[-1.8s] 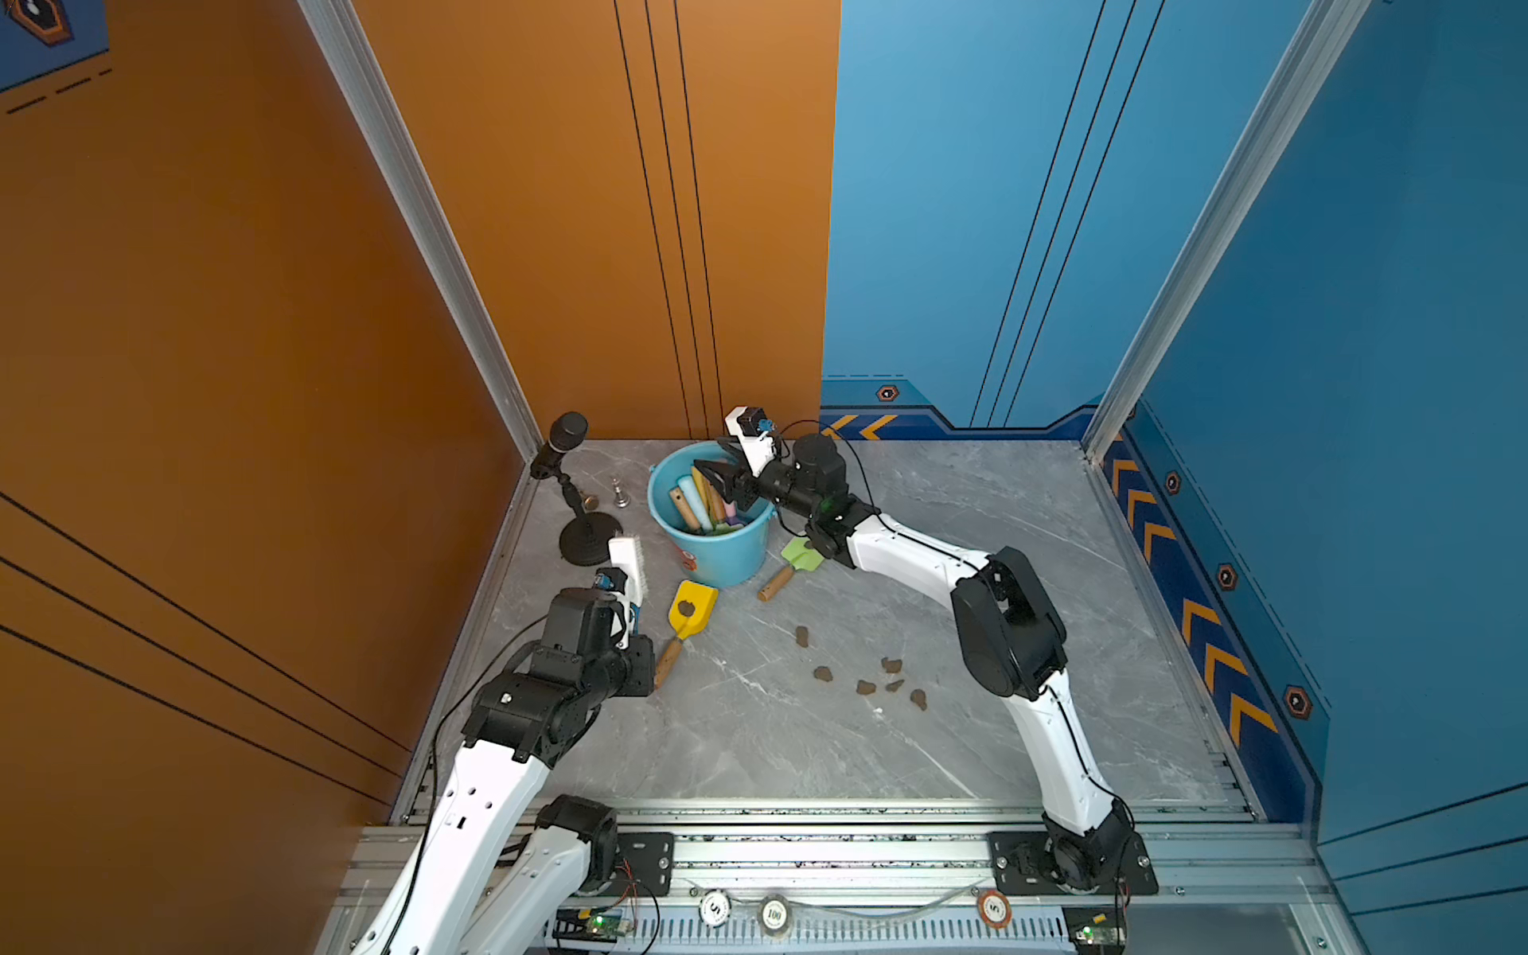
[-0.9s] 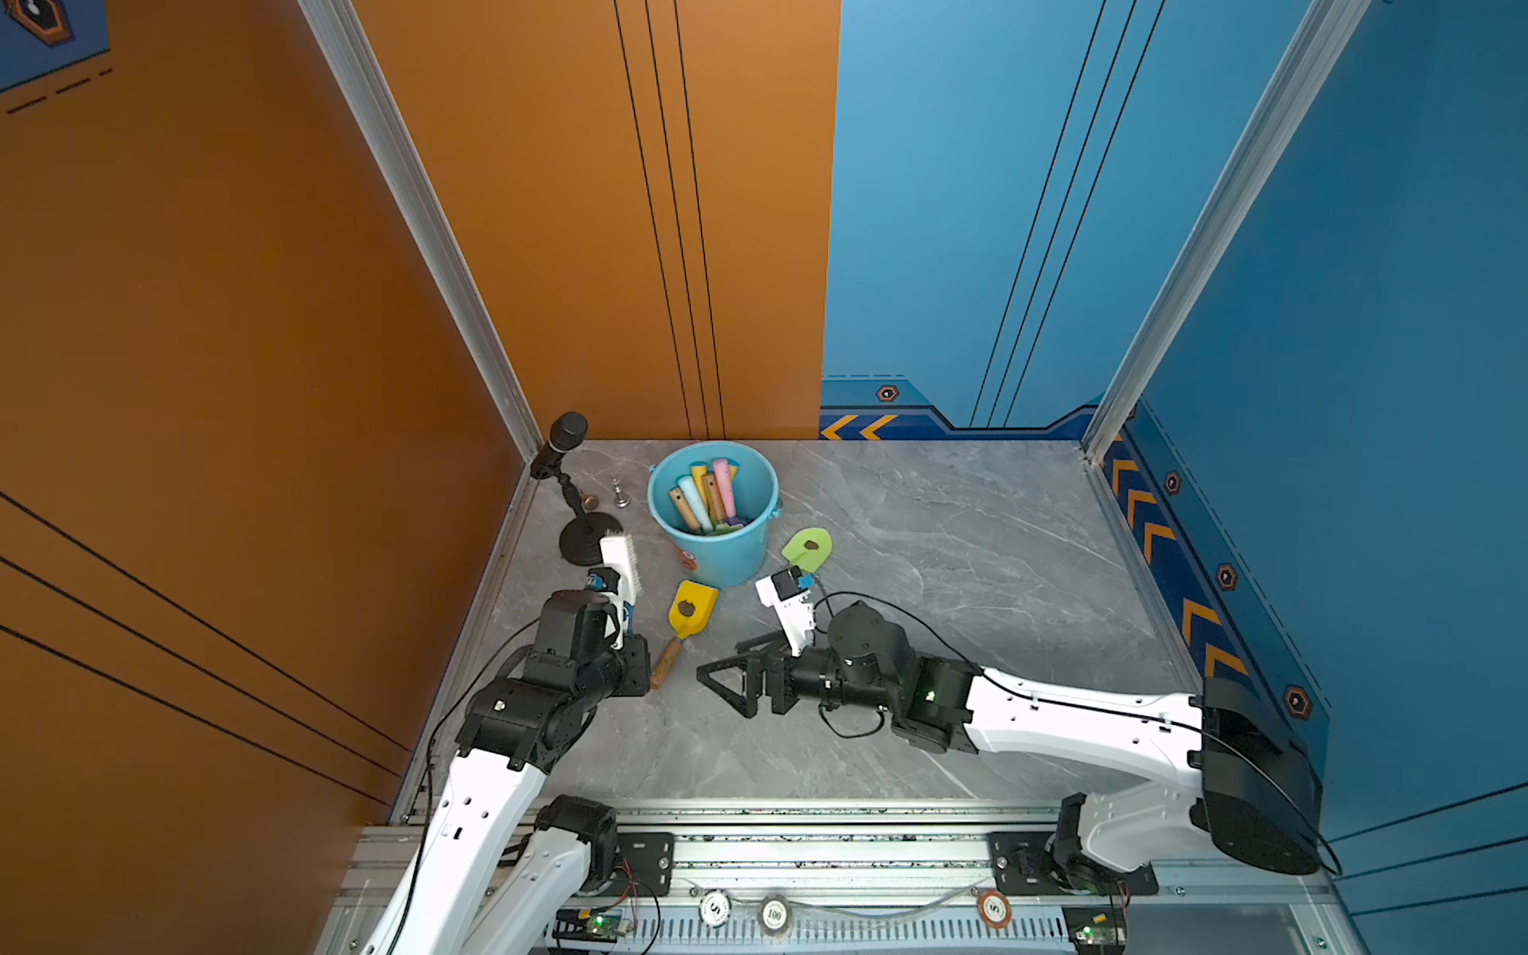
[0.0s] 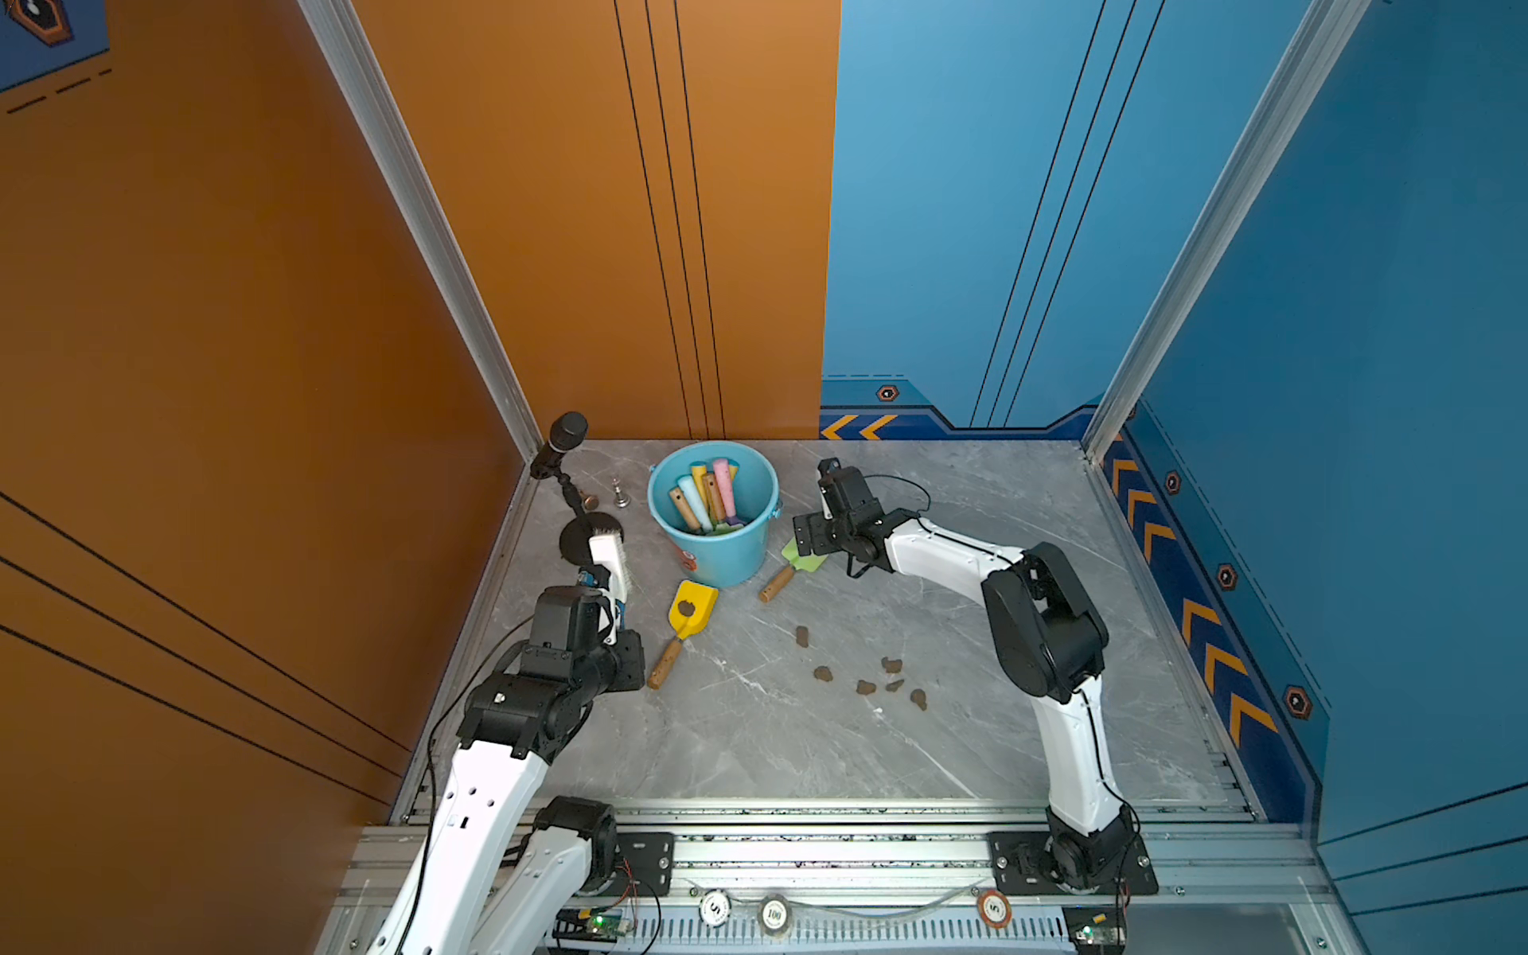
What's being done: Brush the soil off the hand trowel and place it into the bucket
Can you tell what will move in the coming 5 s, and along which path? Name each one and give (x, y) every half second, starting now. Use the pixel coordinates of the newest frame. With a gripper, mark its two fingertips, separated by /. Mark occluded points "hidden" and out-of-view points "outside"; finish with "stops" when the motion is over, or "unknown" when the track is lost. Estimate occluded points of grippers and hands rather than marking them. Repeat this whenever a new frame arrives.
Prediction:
green trowel with wooden handle: (793, 568) (794, 572) (797, 578) (808, 597) (817, 623) (809, 630) (809, 630) (809, 630) (809, 630) (825, 630) (842, 596)
white brush with blue handle: (614, 594) (614, 594) (611, 594) (611, 594) (615, 595) (616, 597) (616, 597) (616, 597) (618, 597) (620, 597) (709, 610)
robot's left gripper: (623, 646)/(636, 645) (623, 647)/(636, 646) (622, 646)/(635, 645) (621, 647)/(635, 646) (628, 648)/(641, 648) (628, 648)/(641, 648) (629, 648)/(642, 648) (629, 648)/(642, 648) (630, 649)/(643, 649) (630, 649)/(643, 649) (689, 659)/(701, 664)
robot's right gripper: (798, 530)/(848, 520) (782, 530)/(829, 518) (790, 540)/(837, 526) (815, 575)/(864, 560) (836, 618)/(886, 605) (816, 608)/(863, 594) (785, 585)/(816, 576) (785, 589)/(807, 582) (788, 582)/(805, 578) (793, 582)/(802, 580) (828, 533)/(839, 533)

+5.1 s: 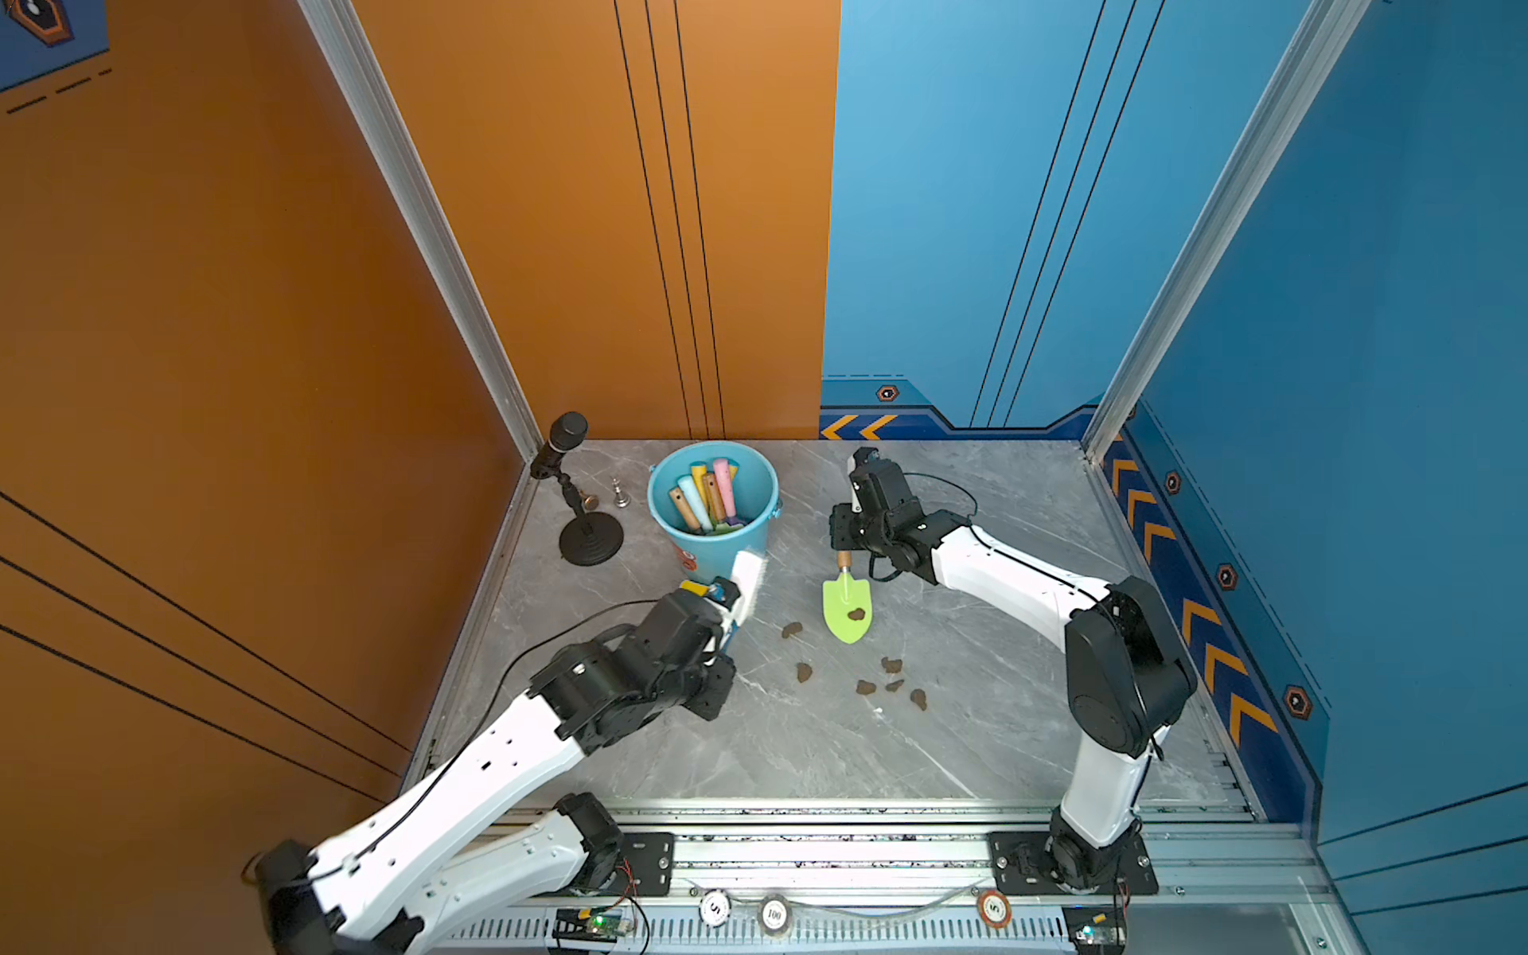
green trowel with wooden handle: (845, 587) (855, 585) (855, 581) (857, 574) (857, 562) (859, 548) (862, 536) (864, 523) (863, 543) (862, 558) (865, 557)
white brush with blue handle: (731, 614) (812, 621) (826, 631) (834, 638) (839, 655) (822, 635) (799, 605) (776, 575) (805, 595) (829, 612) (833, 616)
small brown soil clump 1: (857, 614) (862, 609) hidden (898, 676) stops
robot's left gripper: (717, 662)/(729, 668) (775, 655)/(785, 664) (790, 655)/(798, 664) (793, 685)/(800, 696) (789, 651)/(796, 661) (783, 631)/(791, 642) (784, 661)/(791, 671) (769, 633)/(780, 638) (800, 645)/(804, 644) (830, 697)/(833, 698) (818, 682)/(822, 682)
robot's right gripper: (834, 521)/(846, 521) (844, 514)/(856, 514) (845, 517)/(857, 517) (850, 510)/(862, 510) (854, 496)/(866, 496) (849, 495)/(861, 495) (860, 472)/(873, 471) (866, 464)/(875, 458) (873, 511)/(872, 494) (862, 542)/(858, 524) (853, 528)/(849, 509)

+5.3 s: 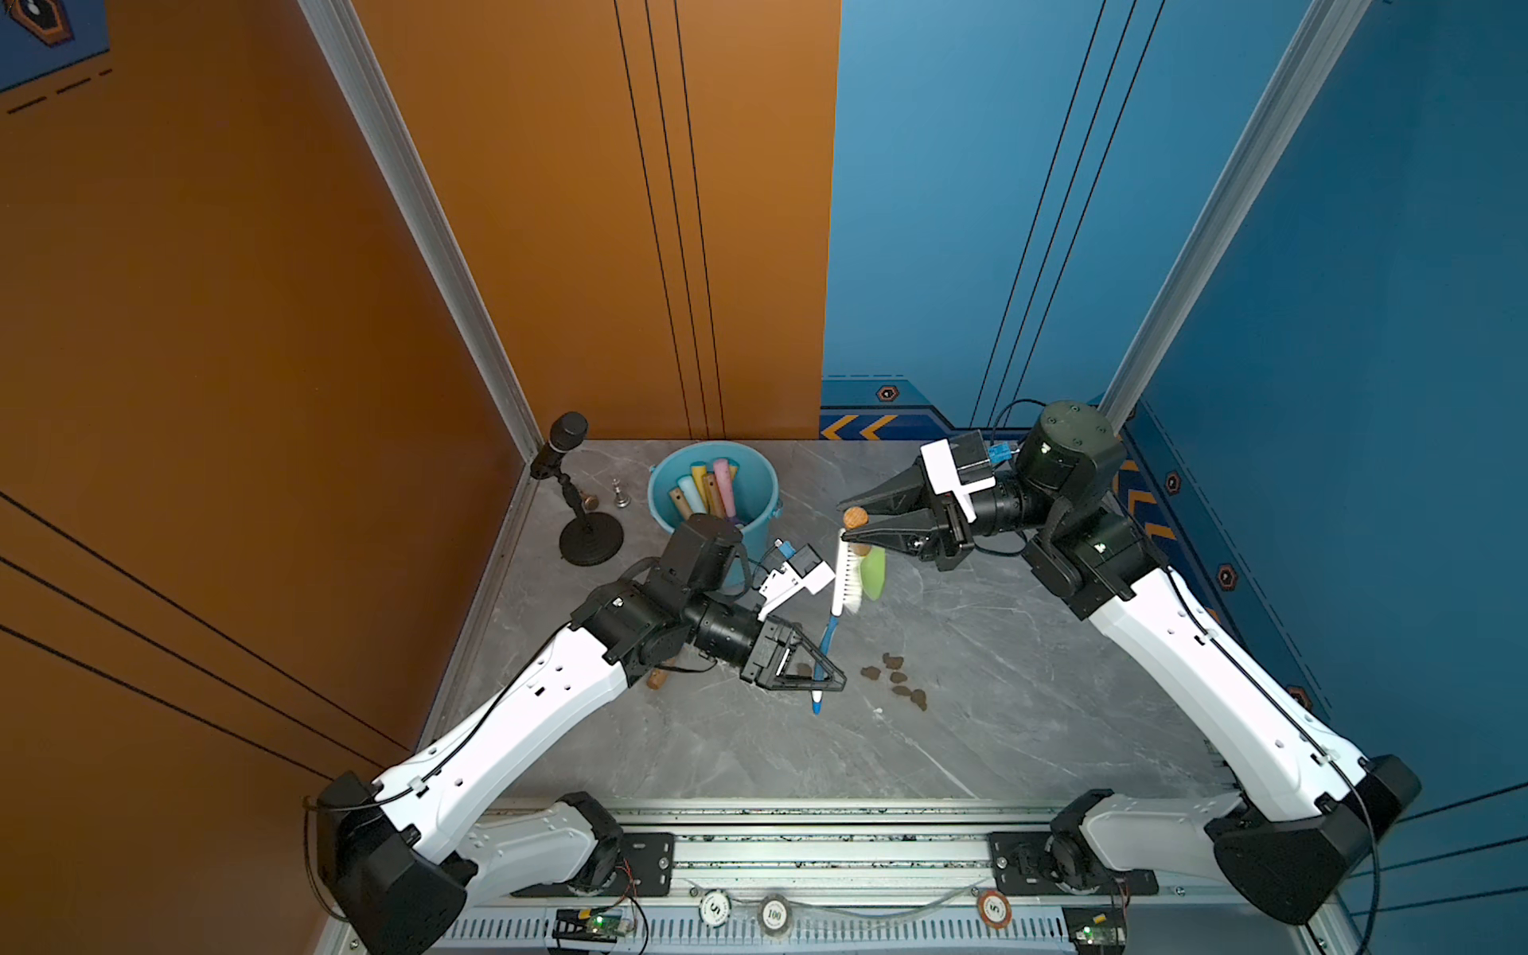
green trowel with wooden handle: (867, 556) (850, 518) (762, 454) (707, 456) (707, 494) (704, 509) stops
white brush with blue handle: (836, 618) (843, 654) (652, 559) (642, 599) (642, 602) (645, 599) (580, 580) (530, 611) (523, 623) stops
robot's left gripper: (840, 683)/(843, 686) (841, 712)/(847, 711) (689, 615)/(697, 612) (676, 649)/(685, 645) (678, 650)/(686, 646) (683, 646)/(691, 641) (623, 625)/(634, 621) (568, 650)/(582, 644) (561, 661)/(574, 655) stops
robot's right gripper: (843, 530)/(839, 510) (819, 485)/(819, 465) (733, 403)/(742, 391) (688, 399)/(698, 392) (683, 444)/(694, 438) (685, 463)/(704, 452) (662, 532)/(684, 513) (654, 677)/(676, 661) (651, 679)/(678, 669) (636, 667)/(669, 660) (655, 673)/(685, 666)

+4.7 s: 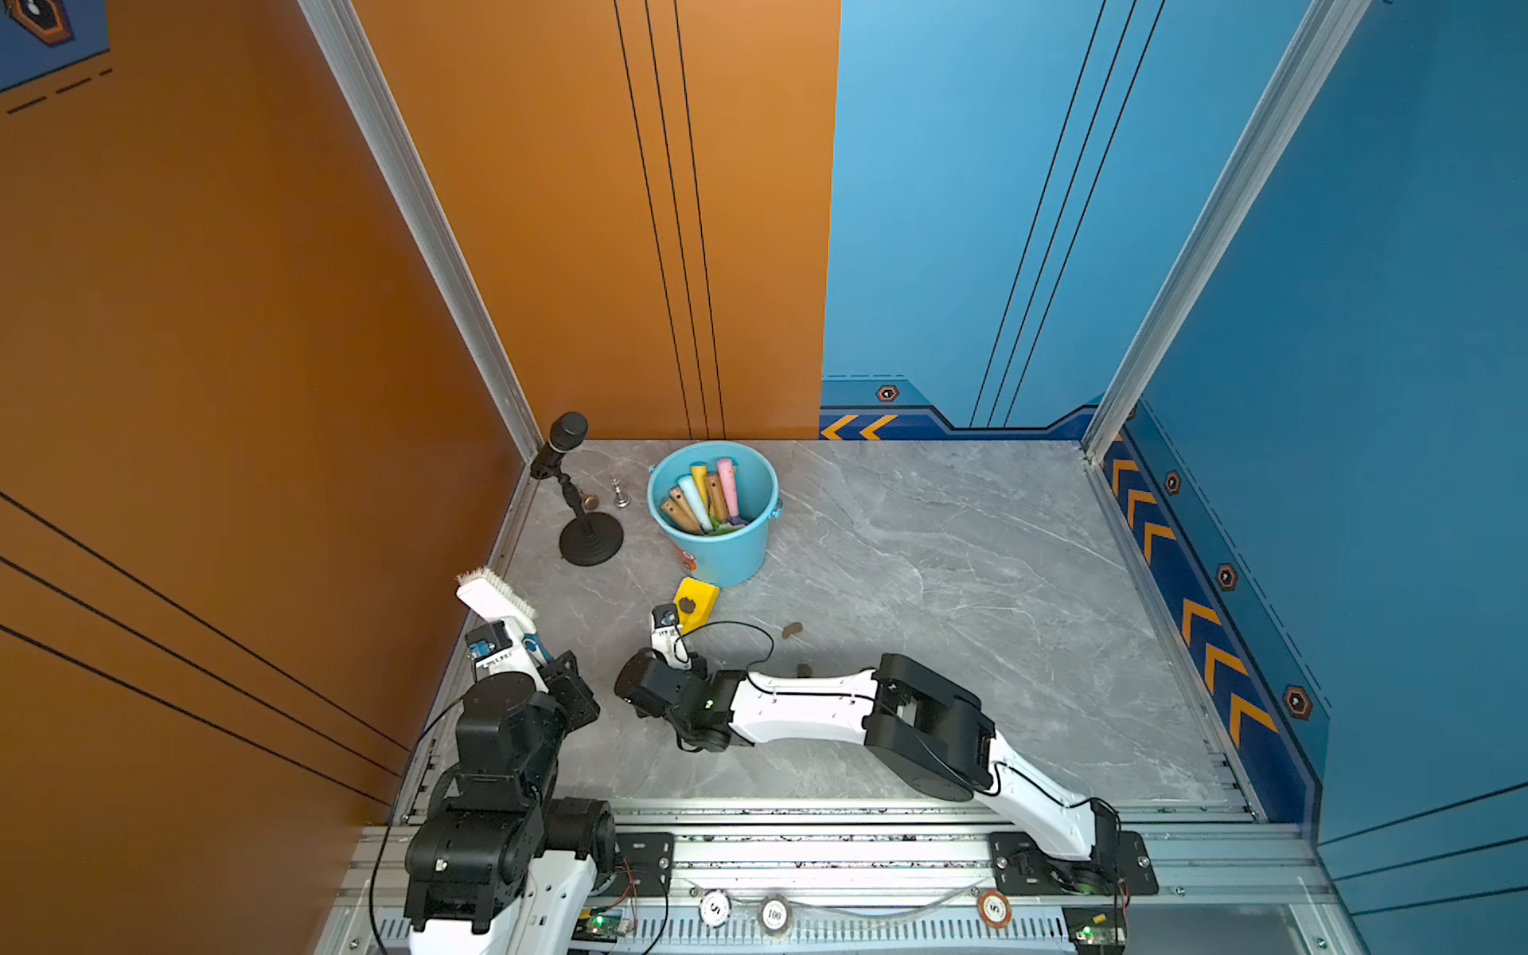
yellow trowel with wooden handle: (683, 628) (690, 630) (685, 633) (680, 636) (687, 636) (741, 621) (822, 617) (872, 622) (876, 630) (873, 637) (869, 644)
white brush with blue handle: (518, 626) (518, 626) (518, 626) (518, 626) (531, 621) (601, 611) (739, 628) (816, 629) (834, 633) (836, 626) (818, 626)
small brown soil clump 2: (688, 604) (683, 606) (671, 615) (659, 624) (663, 625) (714, 609) (798, 605) (848, 606) hidden hidden hidden
robot's left gripper: (559, 662)/(572, 656) (558, 662)/(572, 656) (558, 663)/(571, 656) (556, 663)/(570, 657) (562, 663)/(575, 656) (621, 653)/(634, 650) (749, 697)/(761, 704) (798, 680)/(808, 688) (793, 673)/(803, 680) (818, 659)/(828, 667) (801, 670)/(812, 675)
robot's right gripper: (639, 667)/(671, 660) (675, 673)/(704, 666) (706, 686)/(731, 671) (701, 676)/(715, 665) (709, 675)/(720, 667) (755, 651)/(765, 643) (853, 647)/(864, 638) (898, 651)/(909, 641) (899, 657)/(909, 647) (894, 667)/(904, 655) (890, 668)/(900, 656)

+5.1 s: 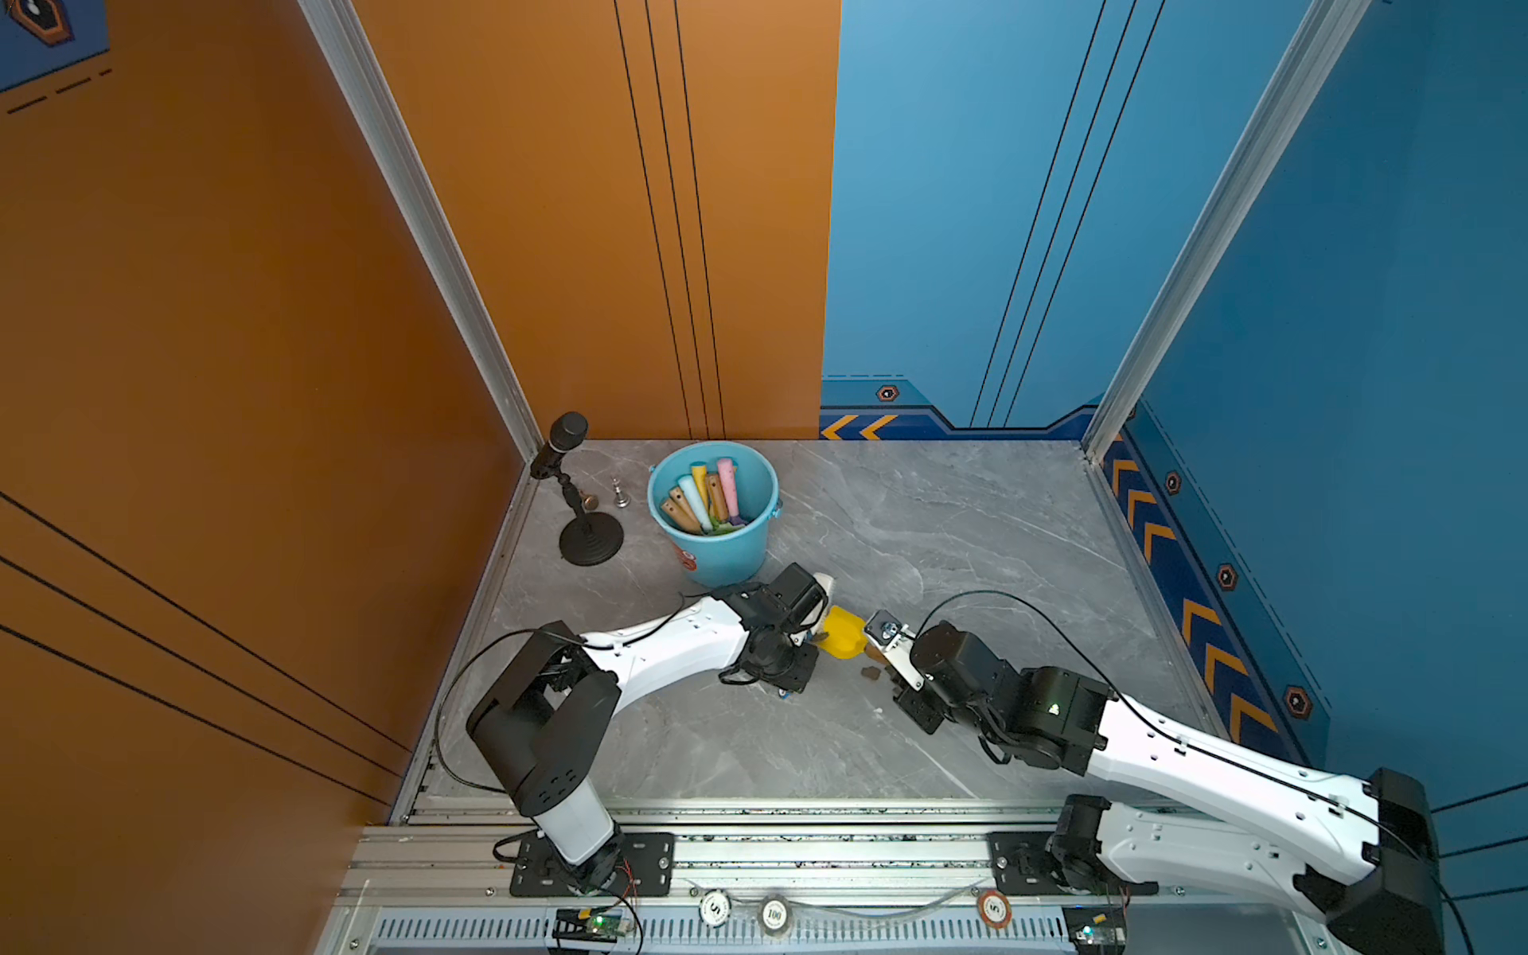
yellow trowel with wooden handle: (867, 645) (867, 642) (871, 644) (869, 638) (883, 635) (897, 603) (882, 569) (884, 555) (886, 541) (860, 514) (830, 484)
white brush with blue handle: (805, 630) (833, 628) (811, 625) (835, 623) (812, 613) (806, 583) (808, 592) (803, 572) (798, 552) (762, 546) (721, 543)
robot's left gripper: (790, 672)/(800, 677) (814, 672)/(825, 678) (795, 669)/(806, 672) (823, 667)/(833, 673) (792, 658)/(802, 661) (795, 635)/(806, 640) (812, 618)/(823, 624) (830, 601)/(841, 607) (805, 581)/(815, 585) (840, 602)/(850, 608) (804, 586)/(815, 588)
robot's right gripper: (890, 669)/(900, 657) (887, 666)/(896, 654) (893, 662)/(903, 650) (886, 658)/(896, 645) (898, 655)/(908, 643) (909, 611)/(919, 615) (913, 579)/(914, 591) (910, 566)/(908, 580) (920, 562)/(918, 575) (920, 556)/(919, 569) (924, 544)/(924, 556)

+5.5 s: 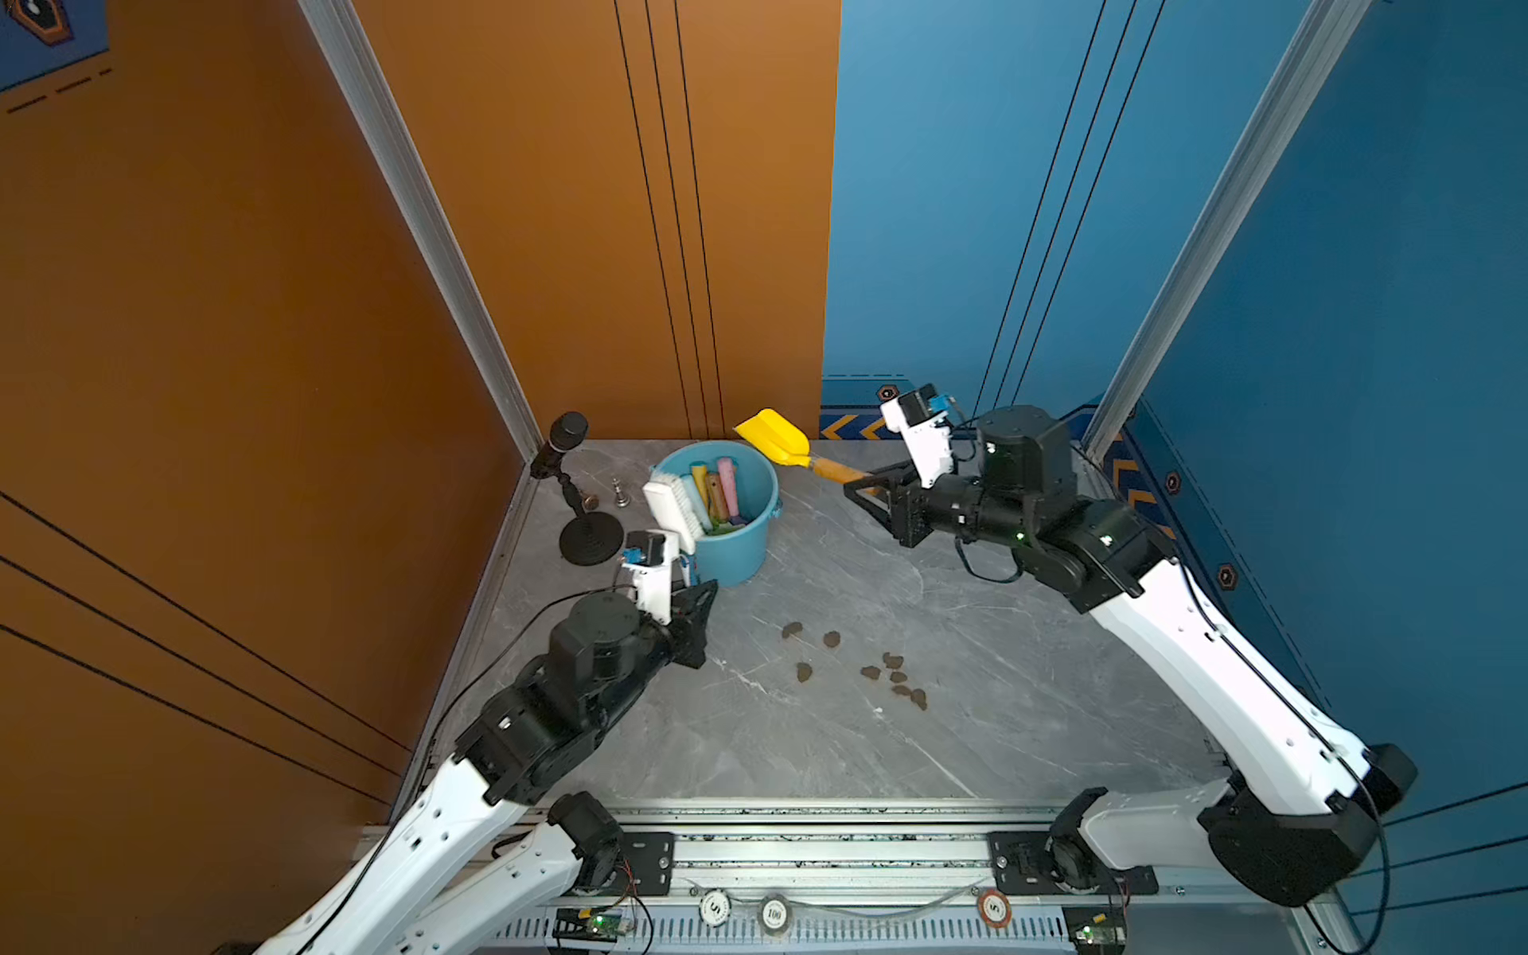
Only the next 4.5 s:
yellow trowel with wooden handle: (800, 454) (768, 461) (742, 464) (734, 481) (736, 501) stops
white brush with blue handle: (680, 540) (637, 570) (603, 603) (591, 614) (589, 614) (588, 614) (616, 607) (728, 654) (748, 673) (762, 697)
robot's left gripper: (703, 582)/(716, 585) (618, 638)/(633, 639) (614, 653)/(628, 653) (611, 653)/(625, 652) (609, 653)/(624, 652) (608, 652)/(623, 652) (623, 653)/(637, 653) (716, 704)/(728, 709) (739, 724)/(751, 726) (752, 732)/(773, 736)
robot's right gripper: (846, 489)/(857, 483) (760, 528)/(765, 514) (755, 487)/(758, 474) (769, 499)/(768, 486) (770, 501)/(768, 487) (767, 491)/(764, 469) (762, 492)/(785, 435) (853, 486)/(914, 451) (910, 567)/(973, 552) (939, 581)/(1005, 572)

